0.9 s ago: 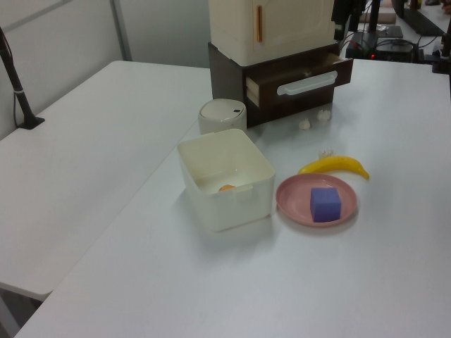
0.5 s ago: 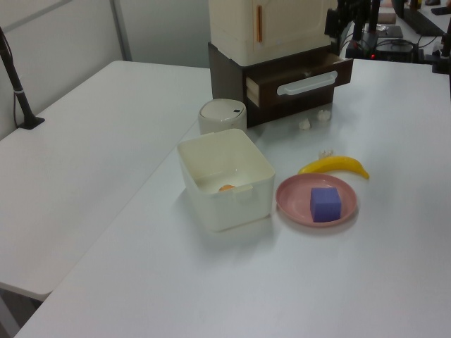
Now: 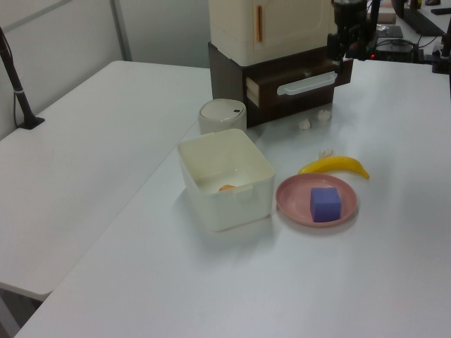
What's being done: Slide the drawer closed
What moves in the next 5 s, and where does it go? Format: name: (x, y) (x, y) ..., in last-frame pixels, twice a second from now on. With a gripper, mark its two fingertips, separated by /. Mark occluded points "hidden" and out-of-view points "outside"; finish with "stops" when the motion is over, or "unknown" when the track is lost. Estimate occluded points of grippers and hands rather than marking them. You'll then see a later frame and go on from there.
dark brown drawer with white handle: (299, 79) (299, 79) (299, 79) (295, 75) (288, 68) stops
gripper: (361, 60)/(340, 72) (356, 78)/(343, 86) (323, 102)/(323, 102) (311, 93)/(310, 93) (315, 78)/(315, 78) (336, 75)/(336, 75) (358, 49)/(358, 49) (350, 52)/(344, 56) (347, 40)/(335, 51) (348, 37)/(336, 48) (349, 36)/(336, 47)

